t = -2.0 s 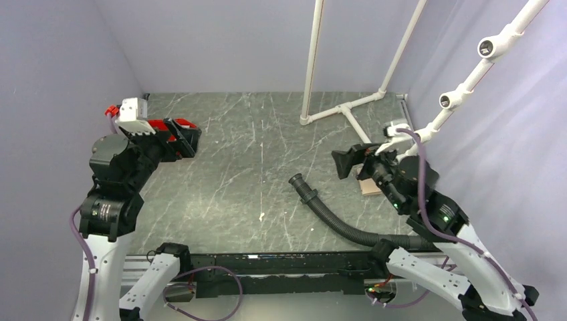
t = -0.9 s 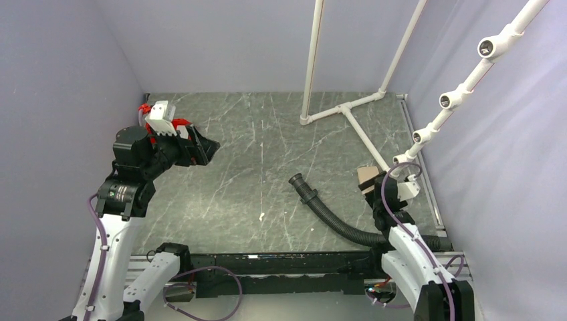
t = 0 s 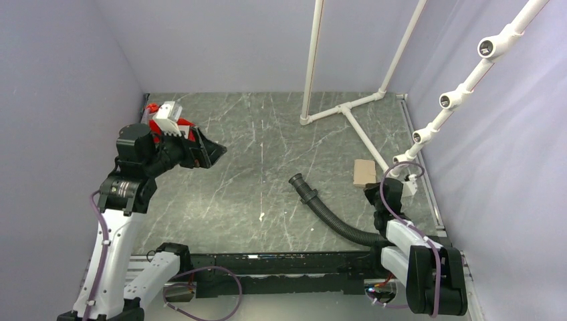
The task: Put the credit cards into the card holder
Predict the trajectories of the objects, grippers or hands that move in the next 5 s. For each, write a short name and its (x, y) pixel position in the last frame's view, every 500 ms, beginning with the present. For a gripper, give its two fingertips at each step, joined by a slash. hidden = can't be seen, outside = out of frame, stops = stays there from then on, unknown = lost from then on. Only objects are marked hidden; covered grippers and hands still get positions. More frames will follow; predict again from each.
tan card holder: (364, 173) (363, 173) (363, 173) (358, 171) (353, 168) hidden hidden hidden (270, 150) (277, 153) (279, 149)
robot's left gripper: (204, 145)/(225, 147) (235, 147)/(248, 141) (252, 132)/(267, 130) (248, 141)/(265, 143) (245, 141)/(262, 143) (248, 147)/(261, 139) (257, 167)/(267, 152) (258, 159)/(259, 158) (270, 144)/(270, 145) (274, 154)/(274, 154) (249, 140)/(263, 141)
robot's right gripper: (369, 184)/(369, 184) (347, 164)/(352, 168) (365, 170)/(378, 185) (368, 176)/(372, 183) (343, 166)/(344, 166) (301, 158)/(301, 158) (272, 167)/(272, 167) (259, 187)/(274, 168) (279, 160)/(292, 156) (283, 160)/(284, 159) (282, 151)/(283, 151)

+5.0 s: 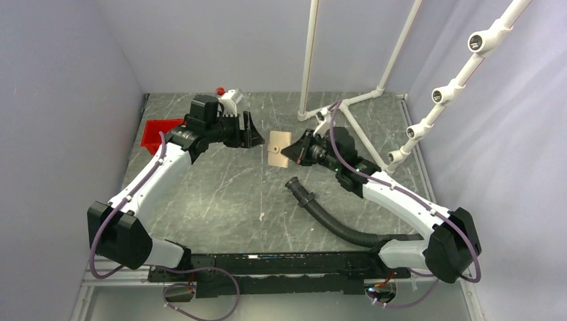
tan card holder: (279, 149) (275, 141) (267, 144) (265, 148) (262, 153) (250, 190) (249, 189) (250, 192) (244, 198) stops
robot's left gripper: (249, 140)/(264, 141) (253, 142)/(264, 143) (256, 147)/(265, 148) (258, 149)/(258, 149) (242, 160)/(242, 160) (239, 196)/(239, 196) (243, 190)/(243, 190) (229, 206)/(229, 206) (219, 218)/(219, 218) (232, 188)/(236, 186) (229, 211)/(230, 211)
robot's right gripper: (283, 151)/(283, 151) (276, 143)/(276, 143) (268, 147)/(268, 147) (265, 150)/(265, 150) (268, 154)/(268, 154) (258, 186)/(269, 184) (250, 195)/(264, 185) (251, 191)/(264, 185) (244, 206)/(249, 205) (243, 205)/(247, 203) (247, 202)/(252, 201)

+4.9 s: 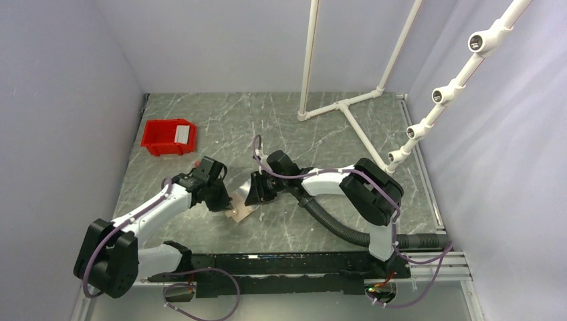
robot's right gripper: (246, 203)/(249, 202) (252, 198)/(259, 196) (255, 192)/(265, 190) (251, 198)/(259, 197) (255, 192)/(264, 191) (253, 196)/(261, 194) (256, 194)/(268, 190) (255, 193)/(266, 190) (253, 194)/(262, 192) stops

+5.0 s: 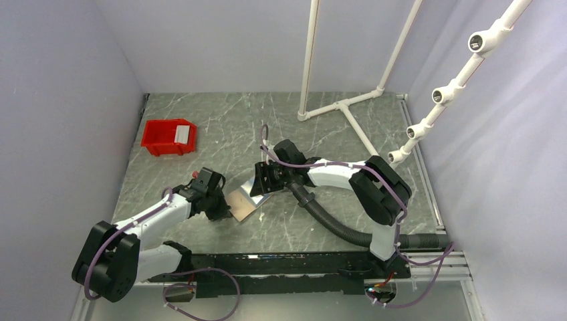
tan card holder: (247, 199) (247, 199) (247, 199) (246, 199) (245, 199) (243, 200) (238, 201) (233, 204) (233, 205) (237, 200) (244, 189)
robot's left gripper: (230, 215)/(230, 215) (230, 215)/(230, 215) (230, 215)/(230, 215) (222, 213)/(230, 207) (241, 199)/(241, 199) (237, 206)/(237, 206) (233, 213)/(233, 213) (233, 215)/(233, 215) (220, 208)/(222, 206) (225, 196)/(225, 196) (226, 183)/(229, 182)
robot's right gripper: (251, 194)/(260, 192) (254, 194)/(264, 192) (244, 200)/(252, 198) (241, 211)/(246, 210) (246, 210)/(246, 210) (244, 210)/(245, 209) (249, 215)/(249, 215) (237, 200)/(239, 200) (241, 220)/(241, 220) (242, 217)/(242, 217) (247, 202)/(250, 202)

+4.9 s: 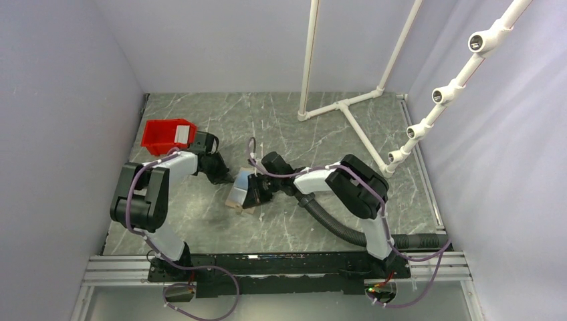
robot's left gripper: (232, 180)/(232, 180) (209, 177)/(222, 169) (232, 194)/(239, 187) (243, 199)/(245, 197) (241, 199)/(242, 199) (230, 188)/(232, 187) (216, 182)/(228, 174) (171, 134)/(193, 124) (169, 140)/(188, 130) (174, 143)/(191, 132) (178, 140)/(191, 130)
robot's right gripper: (243, 207)/(245, 206) (242, 199)/(247, 197) (239, 211)/(240, 211) (243, 197)/(246, 195) (254, 184)/(258, 183) (239, 207)/(242, 206) (246, 182)/(252, 180) (251, 189)/(257, 186) (259, 181)/(266, 178) stops

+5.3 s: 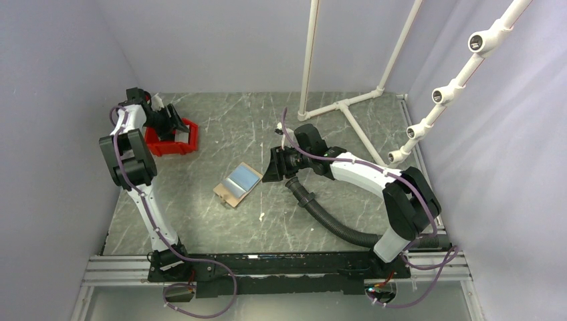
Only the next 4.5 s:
red plastic bin: (171, 137) (172, 137) (175, 136) (179, 136) (185, 137) stops
grey credit card: (182, 134) (182, 134) (185, 133) (190, 132) (192, 132) hidden (214, 160) (235, 187) (235, 192) (235, 192)
stack of grey cards: (182, 134) (182, 134) (185, 133) (191, 132) (197, 132) stops
robot's left gripper: (179, 138)/(189, 131) (179, 137)/(191, 129) (182, 135)/(191, 128) (186, 134)/(192, 130) (190, 133)/(192, 132) (190, 124)/(190, 124) (217, 157)/(217, 157) (237, 184)/(237, 184) (237, 191)/(237, 191) (237, 191)/(237, 191)
robot's right gripper: (263, 180)/(270, 177) (263, 180)/(269, 178) (263, 182)/(269, 179) (263, 182)/(269, 179) (262, 183)/(269, 181) (262, 183)/(269, 180) (259, 180)/(264, 179) (247, 173)/(247, 173) stops

